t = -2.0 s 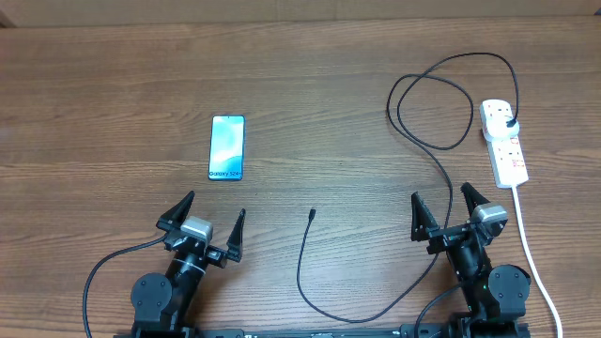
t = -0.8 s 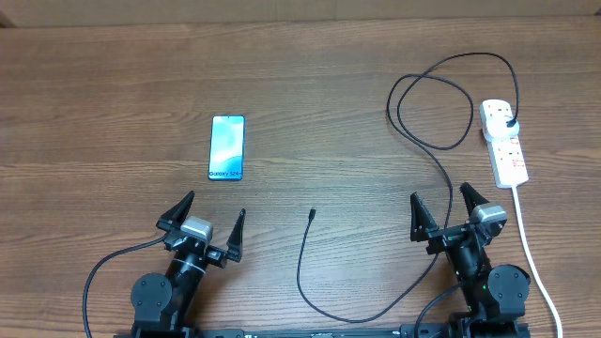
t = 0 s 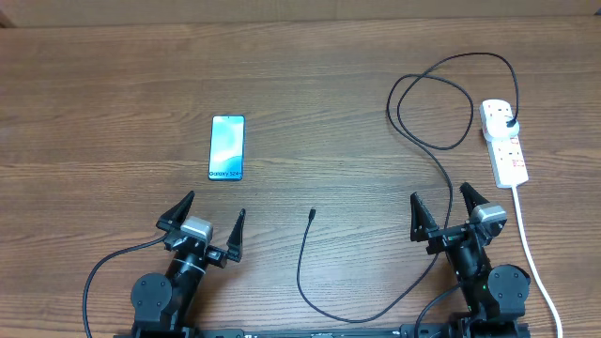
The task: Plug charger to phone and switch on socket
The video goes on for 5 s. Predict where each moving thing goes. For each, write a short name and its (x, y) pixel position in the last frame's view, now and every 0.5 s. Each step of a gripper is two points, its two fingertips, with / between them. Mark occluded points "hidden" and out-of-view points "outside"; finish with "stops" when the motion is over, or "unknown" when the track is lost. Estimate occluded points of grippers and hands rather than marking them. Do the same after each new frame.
robot's left gripper: (195, 193)/(243, 210) (195, 193)/(243, 210) (195, 193)/(243, 210) (195, 193)/(243, 210) (195, 193)/(243, 210) (195, 193)/(243, 210) (195, 193)/(243, 210) (195, 193)/(243, 210) (195, 193)/(243, 210) (193, 206)/(240, 220) (182, 177)/(234, 186)

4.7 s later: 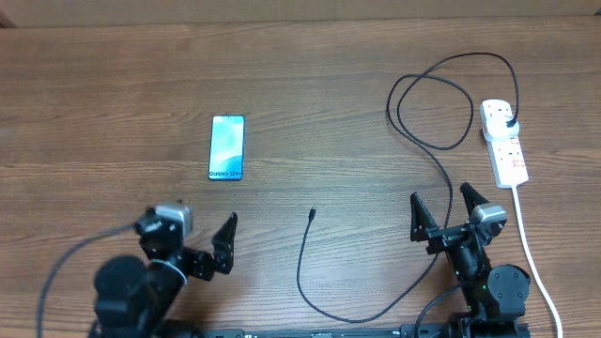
blue-screen smartphone: (226, 147) (226, 147) (226, 147) (226, 147) (226, 147) (226, 147) (227, 149) (229, 158) (230, 167) (235, 179) (238, 182)
robot's left gripper: (185, 204)/(235, 217) (187, 152)/(238, 158) (228, 131)/(241, 130) (233, 148)/(255, 144) (203, 131)/(244, 128) (206, 127)/(247, 126) (205, 146)/(246, 144) (206, 164)/(244, 163) (211, 184)/(245, 182) (218, 205)/(257, 205) (216, 188)/(259, 188)

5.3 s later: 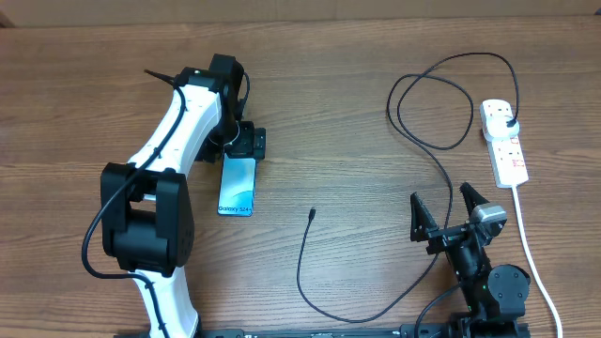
robot's left gripper: (216, 161)/(259, 159) (215, 164)/(258, 162) (215, 167)/(258, 165) (220, 166)/(262, 163) (214, 163)/(257, 161) (218, 167)/(260, 164) (213, 154)/(257, 150) (218, 170)/(260, 167) (223, 178)/(264, 177) (224, 179)/(262, 178) (221, 187)/(262, 187)
robot's right gripper: (415, 196)/(462, 185) (415, 196)/(462, 185) (415, 196)/(462, 185) (413, 197)/(456, 188) (429, 177)/(477, 166) (397, 200)/(434, 196) (383, 188)/(416, 197) (375, 192)/(407, 205) (373, 194)/(404, 207) stops

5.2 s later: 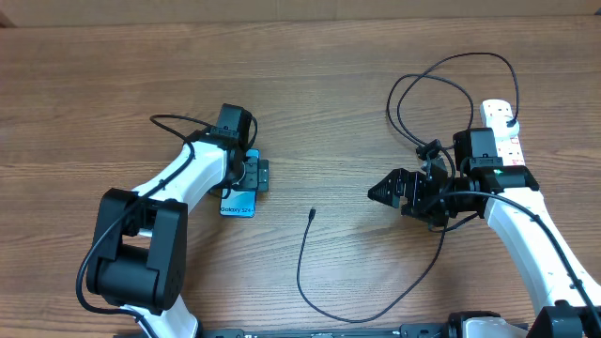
blue-screen smartphone: (239, 183) (239, 183) (239, 183) (240, 184) (250, 187) (274, 191) (298, 195) (314, 197) (323, 196) (326, 198) (333, 172)
robot's left gripper: (220, 183)/(260, 182) (218, 185)/(259, 184) (221, 185)/(260, 184) (222, 188)/(261, 187) (230, 203)/(262, 202) (267, 187)/(293, 188) (292, 199)/(317, 203) (304, 195)/(326, 200) (313, 195)/(335, 203) (311, 194)/(338, 203) (312, 182)/(334, 185)
robot's right gripper: (371, 196)/(401, 209) (370, 196)/(400, 208) (370, 196)/(400, 209) (370, 197)/(400, 209) (369, 197)/(397, 211) (355, 192)/(382, 207) (320, 187)/(349, 202) (322, 173)/(341, 190) (329, 182)/(336, 188) (334, 188)/(335, 189) (338, 160)/(338, 160)

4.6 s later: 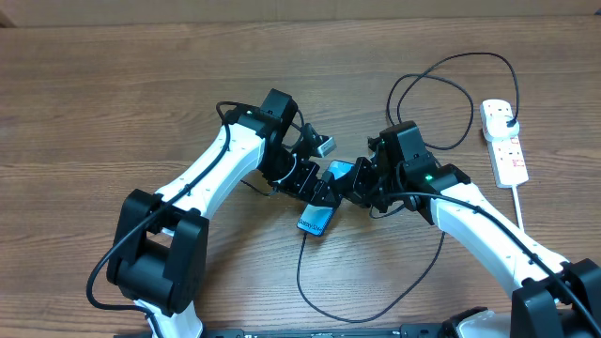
blue-screen smartphone: (327, 198) (334, 165) (333, 164) (332, 153) (332, 153) (304, 162) (283, 174) (268, 189) (268, 188) (269, 188) (273, 189)
robot's left gripper: (311, 194)/(338, 203) (317, 176)/(334, 178) (333, 162)/(334, 163) (334, 160)/(334, 161) (333, 162)/(334, 162) (325, 175)/(325, 175) (272, 173)/(274, 173) (262, 191)/(270, 192) (263, 183)/(274, 185) (264, 179)/(272, 179) (275, 181)/(275, 181)
robot's right gripper: (334, 189)/(334, 189) (342, 154)/(342, 154) (340, 153)/(340, 153) (340, 141)/(340, 141) (339, 141)/(339, 141) (335, 145)/(345, 155) (354, 184)/(384, 200) (359, 190)/(392, 205) stops

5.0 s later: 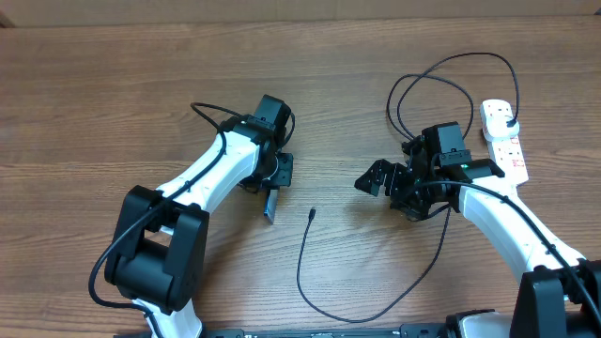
blue-screen smartphone: (273, 189) (271, 159) (266, 144) (239, 137) (228, 138) (233, 143) (235, 144) (236, 145) (236, 145) (236, 142) (218, 145)
robot's left gripper: (275, 181)/(275, 181) (282, 150)/(282, 149) (273, 137)/(274, 137) (240, 131)/(240, 131) (235, 135)/(235, 135) (236, 136)/(236, 136) (240, 138)/(240, 138) (240, 138)/(240, 138) (240, 138)/(240, 138) (240, 136)/(240, 136) (222, 136)/(222, 136)
robot's right gripper: (358, 186)/(391, 202) (359, 190)/(379, 202) (319, 228)/(344, 234) (319, 216)/(343, 221) (312, 214)/(330, 217) (309, 224)/(322, 226) (309, 219)/(319, 221) (313, 220)/(322, 222) (314, 220)/(322, 222) (323, 225)/(323, 225) (278, 218)/(278, 218)

